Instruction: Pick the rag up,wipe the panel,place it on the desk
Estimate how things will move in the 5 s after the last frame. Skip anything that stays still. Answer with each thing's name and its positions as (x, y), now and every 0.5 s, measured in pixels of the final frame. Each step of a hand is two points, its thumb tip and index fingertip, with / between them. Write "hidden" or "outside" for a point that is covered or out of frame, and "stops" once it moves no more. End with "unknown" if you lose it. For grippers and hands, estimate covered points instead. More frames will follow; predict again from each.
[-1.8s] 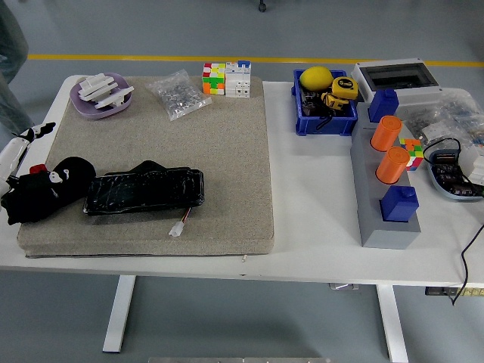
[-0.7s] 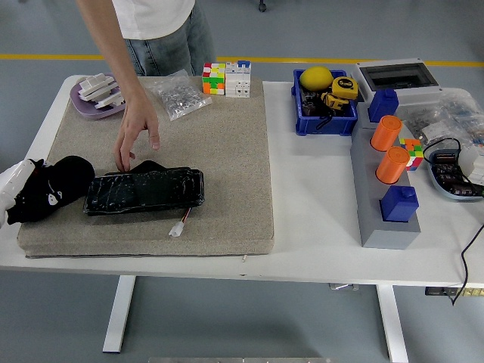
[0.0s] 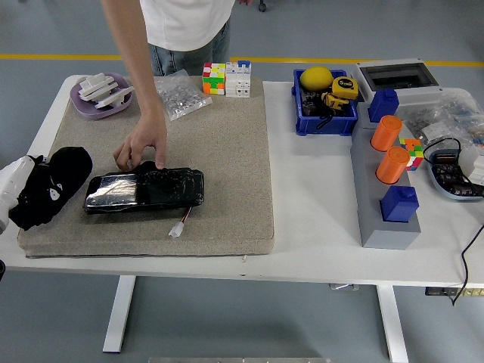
black rag: (51, 187) (81, 184) (116, 186) (152, 191) (177, 199) (163, 195) (129, 189) (97, 187) (91, 187) (120, 189) (157, 193)
left robot hand: (65, 185)/(51, 162) (89, 181)/(78, 158) (124, 184)/(118, 159) (163, 192)/(159, 164) (190, 202)/(188, 174) (176, 199)/(172, 172) (140, 190)/(131, 164) (106, 187)/(95, 161) (100, 186)/(88, 161) (129, 189)/(120, 163) (169, 196)/(165, 168)
far-right human hand: (241, 2)/(247, 5) outside (238, 5)/(239, 11) outside outside outside outside outside outside outside outside

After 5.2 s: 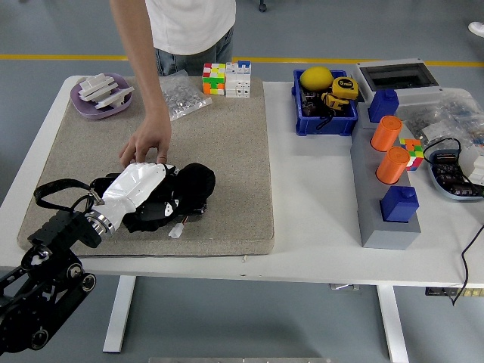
black rag: (169, 197) (176, 200) (144, 191) (107, 193) (80, 193) (88, 188) (127, 189) (165, 195) (174, 201) (147, 193) (110, 188)
left robot hand: (181, 200)/(180, 172) (189, 203)/(189, 175) (156, 193)/(149, 166) (117, 193)/(108, 166) (91, 193)/(80, 167) (98, 187)/(88, 161) (137, 189)/(131, 162) (177, 199)/(176, 171) (186, 204)/(186, 176) (158, 195)/(152, 167) (118, 188)/(109, 162)

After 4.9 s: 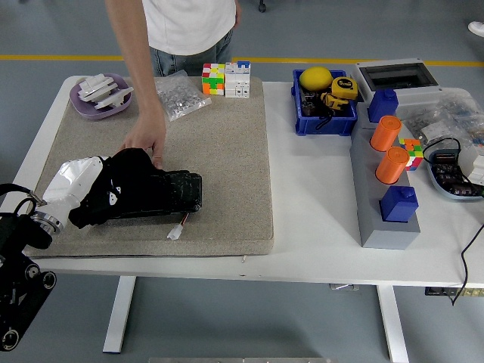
black rag: (116, 188) (87, 188) (53, 189) (50, 188) (55, 189) stops
left robot hand: (124, 188)/(115, 162) (96, 187)/(85, 161) (67, 187)/(52, 165) (62, 187)/(49, 163) (67, 193)/(60, 159) (71, 189)/(57, 148) (58, 166)/(53, 142) (16, 123)/(21, 113) (34, 124)/(37, 117) (36, 128)/(38, 121) (38, 131)/(36, 124)
human hand on the right: (157, 168)/(138, 167) (157, 168)/(138, 167) (160, 161)/(139, 164) (163, 132)/(142, 153) outside outside outside outside outside outside outside
far-right human hand: (236, 18)/(235, 27) (236, 18)/(234, 27) (234, 15)/(233, 23) (230, 12)/(235, 17) (226, 23)/(235, 36) outside outside outside outside outside outside

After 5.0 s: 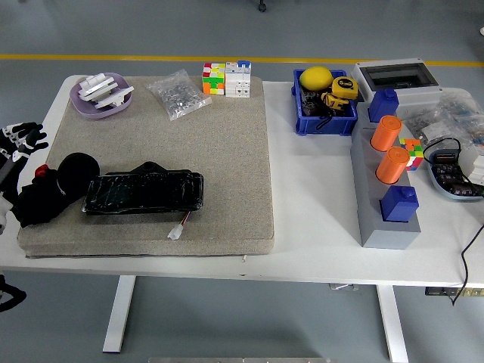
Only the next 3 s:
left robot hand: (38, 131)/(36, 124) (45, 132)/(40, 123) (57, 129)/(54, 118) (57, 126)/(53, 115) (57, 127)/(52, 115) (65, 134)/(54, 119) (71, 141)/(56, 123)

